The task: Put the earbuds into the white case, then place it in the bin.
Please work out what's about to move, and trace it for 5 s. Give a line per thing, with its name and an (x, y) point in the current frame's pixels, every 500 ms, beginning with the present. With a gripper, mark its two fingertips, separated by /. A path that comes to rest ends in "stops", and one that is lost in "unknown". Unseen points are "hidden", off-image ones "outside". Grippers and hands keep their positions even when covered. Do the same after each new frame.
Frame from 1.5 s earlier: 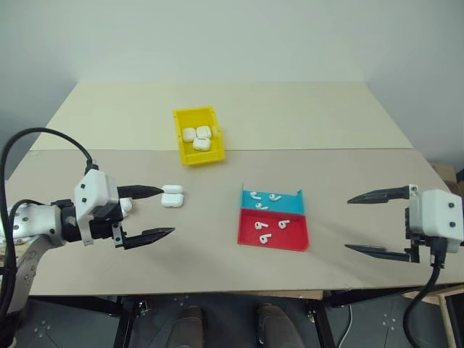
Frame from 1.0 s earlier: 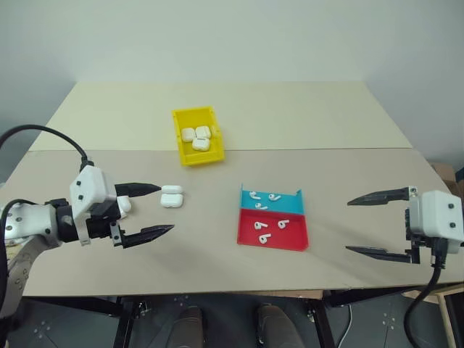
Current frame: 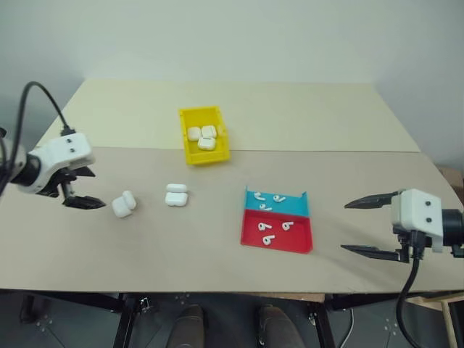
white earbud case: (122, 204) (122, 204) (122, 204) (122, 204) (137, 190) (181, 183) (211, 216) (202, 248) stops
left gripper: (96, 175)/(106, 205) (101, 184)/(112, 211) (105, 193)/(119, 217) (109, 198)/(122, 218) (129, 184)/(138, 205) (179, 173)/(188, 201) (211, 205)/(221, 235) (205, 234)/(210, 265) stops
right gripper: (344, 207)/(340, 246) (348, 209)/(343, 247) (352, 211)/(345, 248) (355, 211)/(348, 247) (357, 208)/(349, 245) (341, 201)/(340, 241) (299, 204)/(310, 240) (262, 221)/(279, 244) (260, 227)/(274, 244) (260, 231)/(271, 244) (260, 233)/(269, 244)

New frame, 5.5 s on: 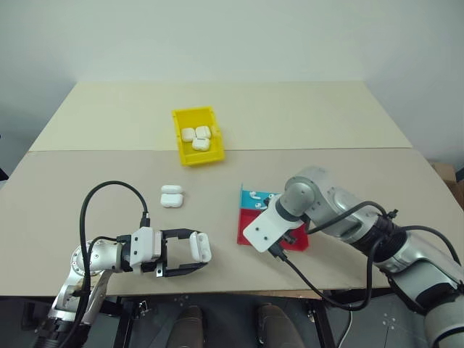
right gripper: (260, 233)/(268, 244) (263, 235)/(267, 239) (268, 224)/(274, 231) (260, 216)/(272, 231) (259, 216)/(265, 231) (258, 220)/(263, 232) stops

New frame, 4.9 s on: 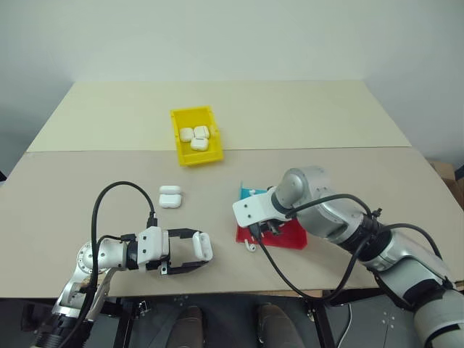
white earbud case: (202, 246) (202, 246) (204, 242) (231, 211) (246, 208) (249, 211) (248, 212) (248, 214) (231, 228) (215, 242) (213, 247)
white earbud: hidden hidden hidden (281, 147) (270, 170) (257, 193) (253, 198) (253, 203) (236, 217) (219, 232) (216, 238)
left gripper: (204, 233)/(210, 262) (204, 233)/(210, 262) (206, 229)/(211, 257) (234, 196)/(241, 232) (249, 190)/(256, 231) (251, 191)/(258, 235) (250, 192)/(257, 236) (249, 195)/(257, 239) (234, 211)/(239, 249) (218, 226)/(222, 260) (216, 232)/(219, 264)
right gripper: (257, 221)/(262, 229) (257, 222)/(261, 228) (259, 214)/(262, 220) (273, 154)/(271, 167) (265, 162)/(263, 179) (252, 185)/(251, 202) (248, 190)/(247, 207) (249, 184)/(247, 211) (260, 183)/(262, 204) (270, 182)/(276, 197) (270, 187)/(277, 200)

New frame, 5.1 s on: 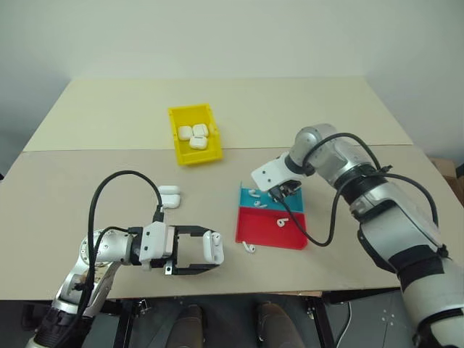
white earbud case: (213, 248) (213, 248) (213, 247) (213, 246) (213, 246) (217, 237) (233, 215) (256, 195) stops
white earbud: (217, 239) (217, 239) (217, 238) (217, 237) (217, 237) (221, 228) (236, 206) (260, 186) stops
white earbud: (275, 197) hidden hidden hidden hidden hidden (275, 170) (286, 173) (267, 194) (262, 199) (262, 201)
left gripper: (216, 233)/(220, 265) (216, 233)/(220, 265) (216, 232)/(220, 264) (216, 231)/(220, 263) (216, 231)/(220, 263) (220, 222)/(225, 254) (234, 199)/(242, 234) (256, 179)/(266, 216) stops
right gripper: (269, 189)/(276, 201) (270, 191)/(276, 201) (270, 192)/(275, 199) (270, 192)/(275, 199) (270, 193)/(274, 199) (270, 181)/(272, 189) (275, 165)/(272, 176) (287, 167)/(278, 180) (268, 187)/(261, 199) (264, 193)/(257, 206) (266, 193)/(258, 212)

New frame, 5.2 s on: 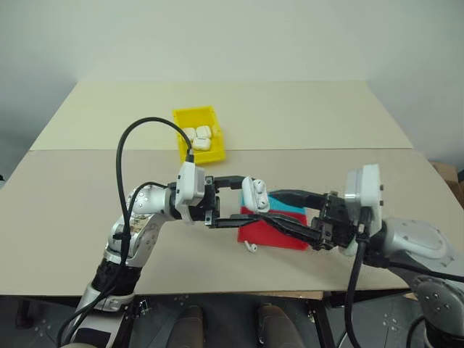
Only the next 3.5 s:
white earbud case: (255, 195) (268, 198) (277, 204) (275, 195) (272, 177) hidden hidden (195, 151)
white earbud: (259, 186) (270, 188) hidden hidden hidden hidden hidden hidden
white earbud: (262, 202) (274, 205) (281, 210) hidden hidden hidden hidden hidden
left gripper: (255, 181)/(265, 217) (268, 183)/(276, 217) (276, 188)/(283, 222) (273, 180)/(281, 212) (239, 144)/(252, 160) (192, 123)/(215, 120) (190, 140)/(214, 148) (191, 146)/(210, 170)
right gripper: (268, 194)/(258, 214) (277, 179)/(272, 192) (261, 193)/(259, 197) (267, 182)/(266, 186) (281, 166)/(280, 170) (290, 178)/(290, 181) (302, 193)/(302, 196) (317, 209)/(316, 211)

